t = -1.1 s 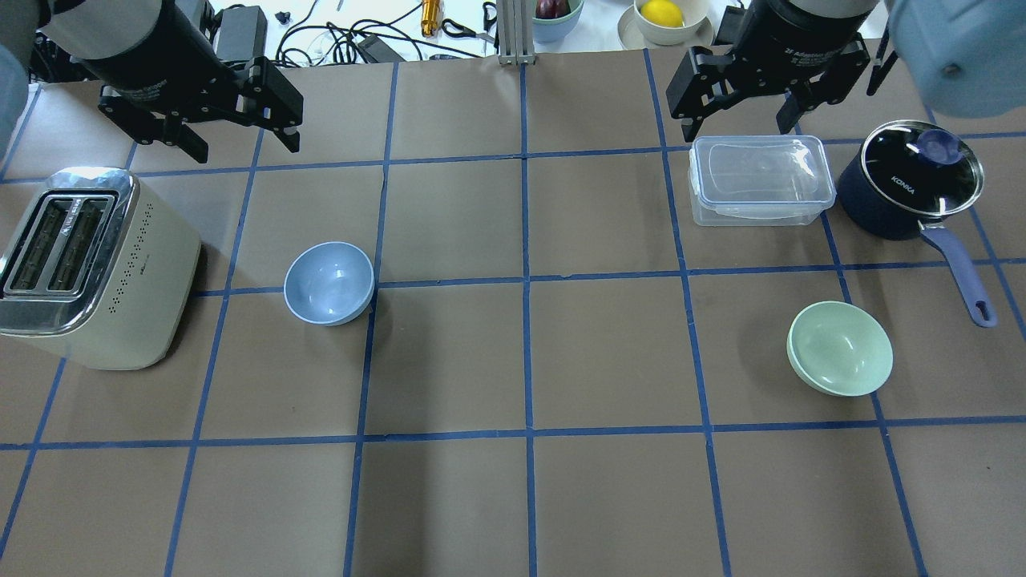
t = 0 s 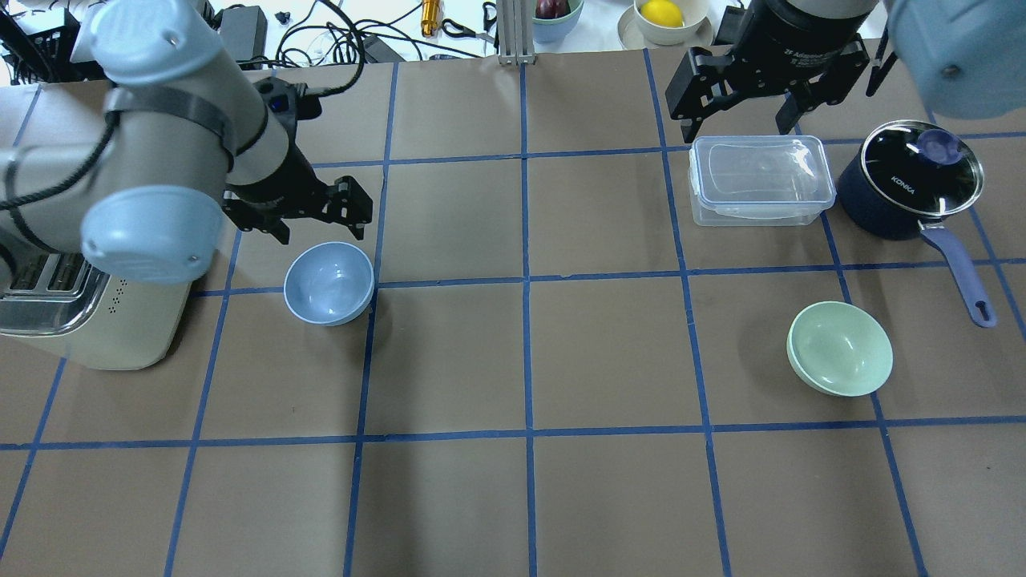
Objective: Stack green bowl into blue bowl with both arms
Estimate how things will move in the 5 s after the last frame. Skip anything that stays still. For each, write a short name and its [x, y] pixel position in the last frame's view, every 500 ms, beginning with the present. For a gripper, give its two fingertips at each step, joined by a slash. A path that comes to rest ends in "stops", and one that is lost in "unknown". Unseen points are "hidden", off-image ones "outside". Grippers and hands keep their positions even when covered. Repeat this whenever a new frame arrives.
blue bowl: [329, 284] [329, 284] [329, 284] [354, 280] [445, 292] [506, 304] [518, 303] stops
green bowl: [840, 348] [840, 348] [840, 348] [840, 348] [840, 348] [838, 347] [833, 347] [812, 322] [711, 272] [612, 264] [537, 293]
robot's left gripper: [289, 237]/[357, 232] [336, 271]/[395, 268] [353, 292]/[400, 290] [384, 281]/[388, 281] [497, 278]/[500, 278] [553, 293]/[555, 292] [493, 235]/[529, 224] [321, 196]/[388, 184] [234, 205]/[314, 198] [186, 152]/[274, 146] [204, 146]/[291, 131]
robot's right gripper: [689, 135]/[776, 128] [701, 143]/[786, 137] [794, 186]/[871, 182] [875, 225]/[947, 224] [872, 272]/[939, 272] [847, 338]/[906, 336] [857, 349]/[877, 349] [860, 330]/[864, 330] [765, 271]/[768, 271] [627, 267]/[631, 268] [577, 302]/[580, 302]

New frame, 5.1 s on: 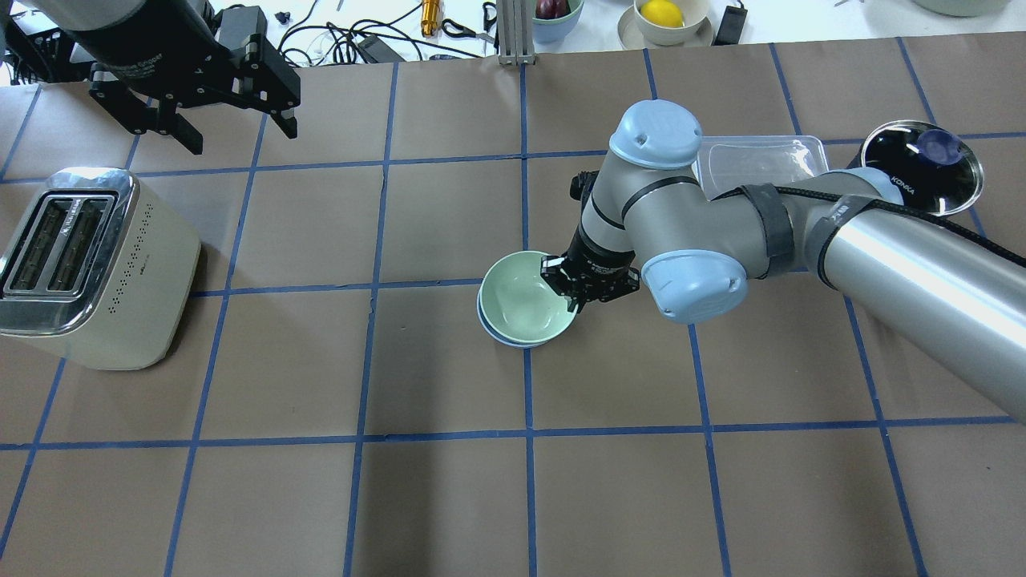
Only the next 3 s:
robot's right gripper: [574, 304]/[577, 304] [568, 307]/[571, 307] [552, 276]/[590, 281] [571, 182]/[647, 189] [628, 149]/[717, 150] [734, 120]/[822, 120] [738, 119]/[829, 120]

